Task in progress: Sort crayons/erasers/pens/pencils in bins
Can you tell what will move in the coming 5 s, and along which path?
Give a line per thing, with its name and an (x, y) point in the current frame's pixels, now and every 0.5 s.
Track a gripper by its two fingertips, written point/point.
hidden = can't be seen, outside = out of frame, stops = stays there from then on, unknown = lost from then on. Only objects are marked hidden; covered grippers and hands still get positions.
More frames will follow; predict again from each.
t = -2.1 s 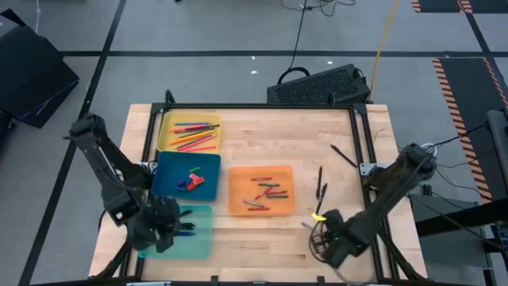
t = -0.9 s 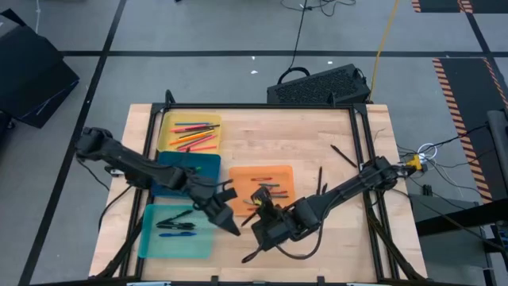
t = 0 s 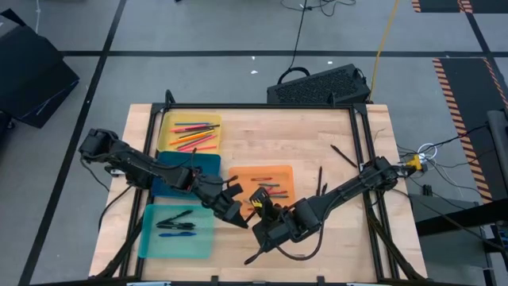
black pen: (254, 213) (245, 223) (240, 231) (222, 219) (200, 214) hidden hidden (182, 216) stops
robot's left gripper: (246, 228)/(247, 228) (245, 231)/(246, 232) (244, 233)/(244, 233) (236, 227)/(236, 227) (188, 221)/(188, 223) (176, 220)/(176, 221) (175, 216)/(175, 220) (174, 209)/(174, 222) (183, 188)/(185, 202) (183, 184)/(185, 197) (188, 177)/(191, 190)
robot's right gripper: (257, 209)/(257, 208) (250, 216)/(250, 215) (247, 225)/(246, 224) (244, 242)/(240, 235) (264, 224)/(266, 209) (286, 198)/(295, 188) (300, 198)/(310, 191) (328, 190)/(339, 189) (318, 195)/(327, 198) (321, 201)/(325, 202) (316, 187)/(317, 187)

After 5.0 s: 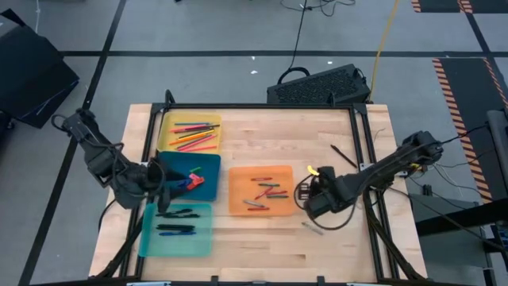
black pen: hidden (263, 149) (252, 167) (250, 166) (249, 166) (210, 200) (179, 225) (179, 221) stops
robot's left gripper: (188, 177)/(191, 190) (221, 168)/(224, 184) (247, 166)/(249, 183) (260, 173)/(257, 188) (251, 179)/(251, 181) (197, 206)/(197, 207) (162, 225)/(162, 227) (161, 217)/(161, 222) (168, 208)/(170, 219) (183, 207)/(186, 217) (207, 211)/(207, 215)
robot's right gripper: (316, 187)/(317, 187) (260, 153)/(261, 152) (250, 169)/(250, 168) (247, 168)/(248, 166) (247, 169)/(248, 166) (267, 199)/(271, 186) (310, 184)/(321, 180) (319, 183)/(329, 184) (325, 180)/(327, 180) (288, 164)/(288, 163) (246, 192)/(245, 190)

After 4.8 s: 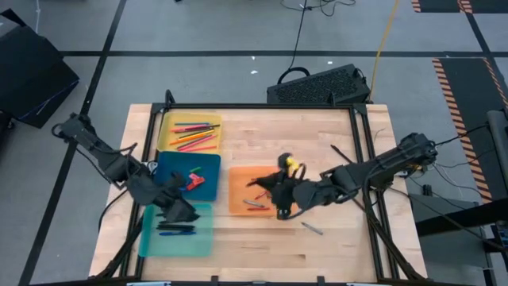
black pen: (261, 181) (240, 205) (233, 220) (232, 221) (219, 217) (194, 211) hidden hidden (169, 229) stops
black pen: (344, 156) (344, 156) (344, 156) (344, 156) (344, 156) (344, 156) (344, 156) (344, 156) (344, 156) (330, 154) (307, 154)
robot's left gripper: (196, 211)/(199, 218) (217, 210)/(218, 213) (235, 217)/(236, 219) (239, 212)/(239, 215) (239, 213)/(239, 213) (188, 213)/(189, 215) (174, 221)/(174, 223) (169, 215)/(168, 229) (168, 214)/(169, 226) (193, 208)/(195, 216) (232, 196)/(233, 207)
robot's right gripper: (258, 181)/(258, 179) (233, 213)/(232, 213) (229, 226)/(228, 226) (228, 228)/(227, 228) (228, 225)/(226, 225) (251, 228)/(249, 216) (294, 166)/(303, 156) (333, 151)/(340, 144) (343, 163)/(348, 159) (340, 158)/(341, 158) (306, 153)/(306, 153)

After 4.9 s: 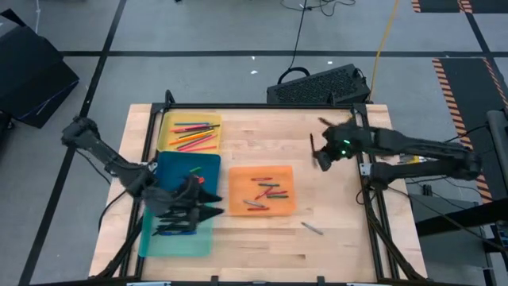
black pen: (313, 150) (283, 171) (275, 180) (271, 174) (258, 181) (193, 229) (178, 228) stops
gray crayon: (312, 228) (312, 228) (312, 228) (312, 228) (312, 228) hidden hidden hidden hidden (297, 223) hidden
robot's left gripper: (222, 199)/(223, 211) (258, 181)/(258, 194) (264, 179)/(265, 193) (272, 184)/(272, 189) (252, 188)/(252, 189) (168, 234)/(168, 236) (163, 229)/(163, 232) (156, 220)/(156, 231) (179, 203)/(181, 213) (180, 188)/(183, 198) (189, 185)/(191, 196)
robot's right gripper: (313, 155)/(314, 155) (281, 174)/(281, 173) (270, 185)/(270, 184) (268, 177)/(268, 176) (270, 190)/(271, 181) (299, 223)/(299, 211) (311, 237)/(313, 227) (312, 230)/(314, 225) (314, 228)/(315, 227) (276, 206)/(277, 205) (262, 193)/(262, 189)

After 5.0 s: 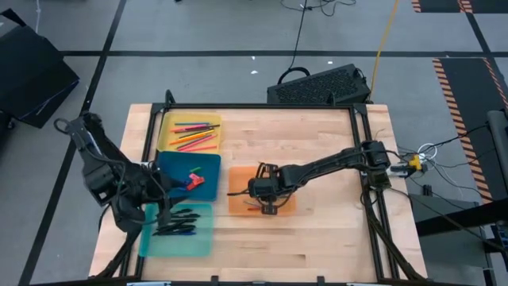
robot's left gripper: (189, 185)/(191, 196) (224, 180)/(223, 190) (228, 145)/(228, 146) (221, 134)/(222, 137) (204, 141)/(205, 144) (199, 153)/(199, 157) (196, 172)/(195, 175) (199, 177)/(198, 181) stops
robot's right gripper: (262, 193)/(262, 189) (263, 177)/(264, 171) (306, 165)/(306, 162) (321, 176)/(320, 173) (326, 172)/(325, 169) (321, 178)/(320, 176) (322, 185)/(321, 182) (319, 184)/(318, 181) (314, 171)/(314, 168) (314, 171)/(314, 168) (320, 162)/(320, 160)

